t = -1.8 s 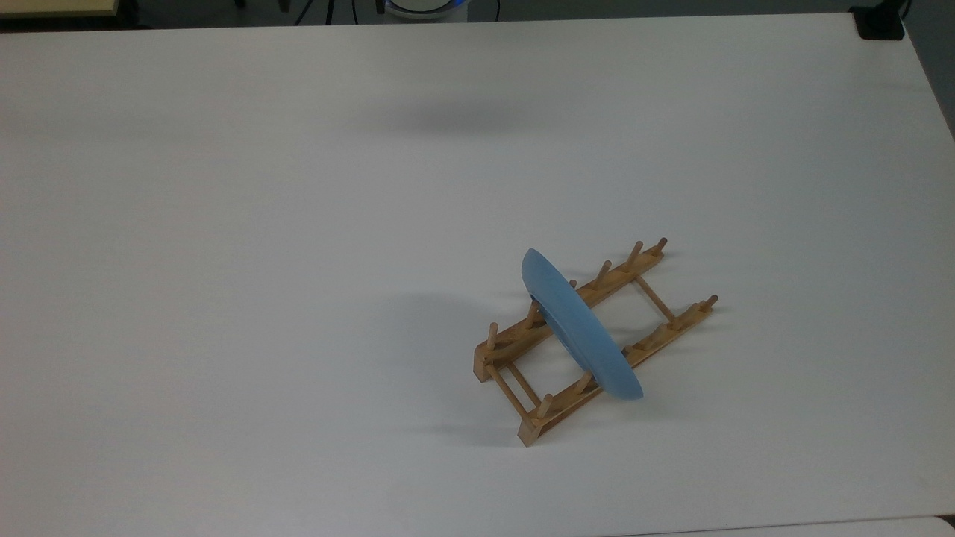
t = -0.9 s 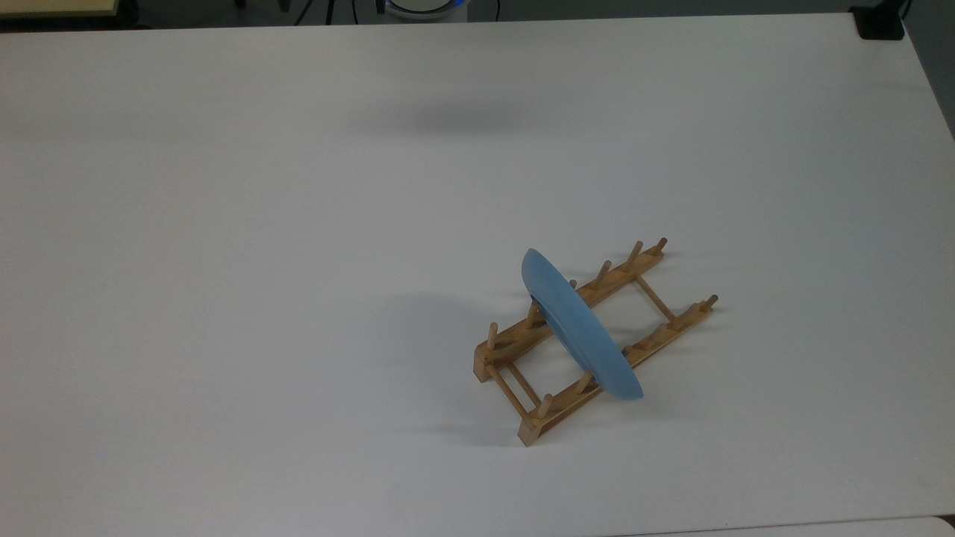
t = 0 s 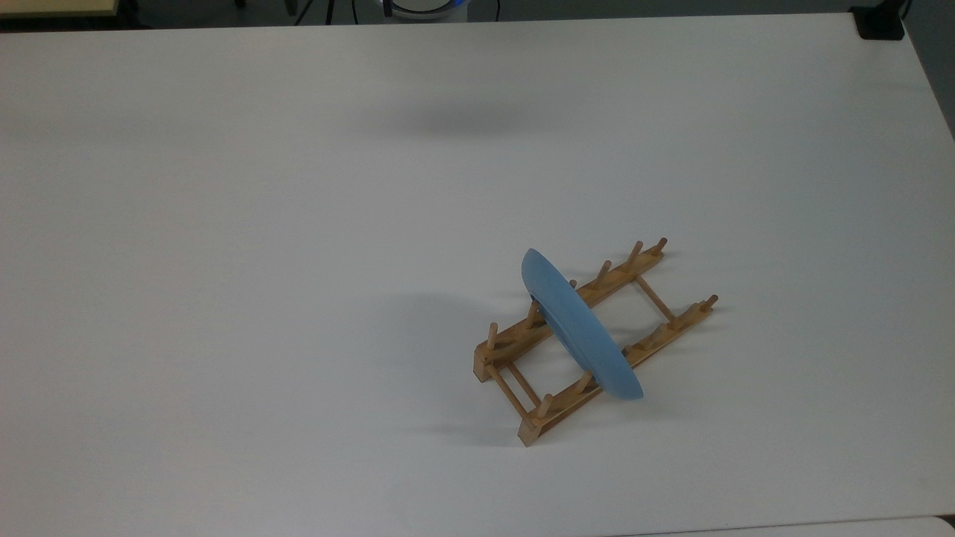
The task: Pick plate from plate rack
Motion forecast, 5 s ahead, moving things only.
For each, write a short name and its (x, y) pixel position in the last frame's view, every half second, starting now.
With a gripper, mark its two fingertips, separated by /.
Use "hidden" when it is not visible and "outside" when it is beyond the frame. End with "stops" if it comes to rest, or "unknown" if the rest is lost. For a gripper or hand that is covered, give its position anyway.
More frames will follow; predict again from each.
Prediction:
gripper: (299, 12)/(385, 15) (301, 14)/(388, 16) (301, 15)/(388, 17) (301, 15)/(388, 17) (301, 15)/(388, 17) (301, 14)/(388, 17) (301, 20)/(388, 19) (331, 84)/(426, 83) (439, 189)/(534, 194) (519, 251)/(607, 260) (526, 280)/(599, 294)

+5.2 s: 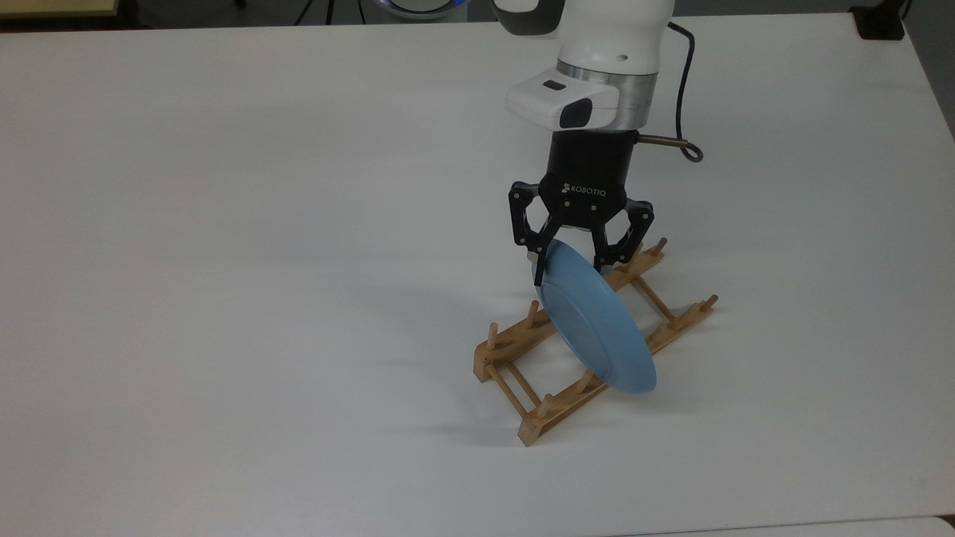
blue plate: (594, 316) (598, 318) (597, 312) (556, 264) (471, 208) (403, 160) (356, 147) (363, 167) (365, 180) (360, 191) (363, 191)
gripper: (540, 287)/(589, 296) (551, 291)/(580, 296) (548, 283)/(569, 287) (507, 246)/(528, 250) (427, 184)/(442, 186) (339, 138)/(353, 137) (301, 143)/(311, 140) (307, 173)/(315, 171) (293, 186)/(312, 180) (264, 186)/(324, 170) (247, 138)/(312, 134)

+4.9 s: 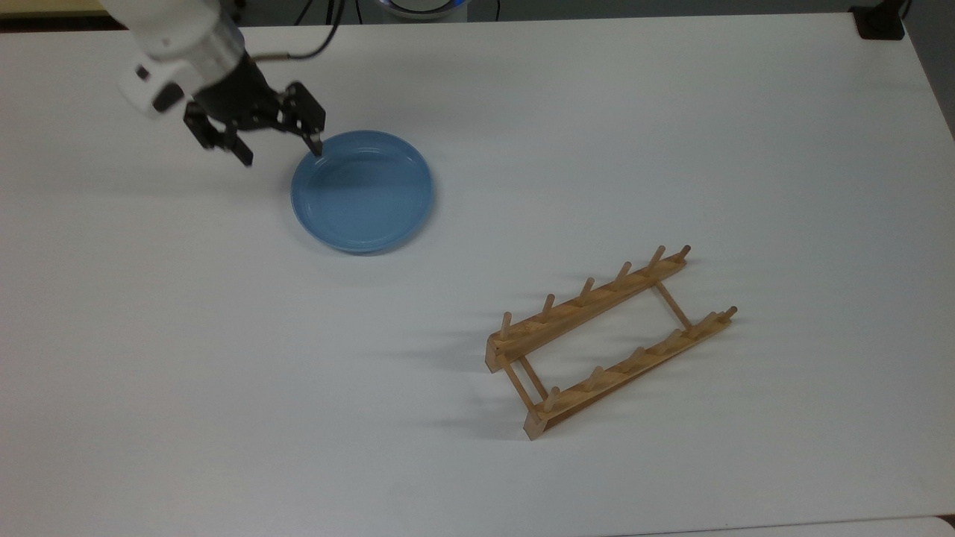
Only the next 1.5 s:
gripper: (254, 165)/(317, 156) (232, 39)/(303, 39) outside (238, 7)/(324, 14)

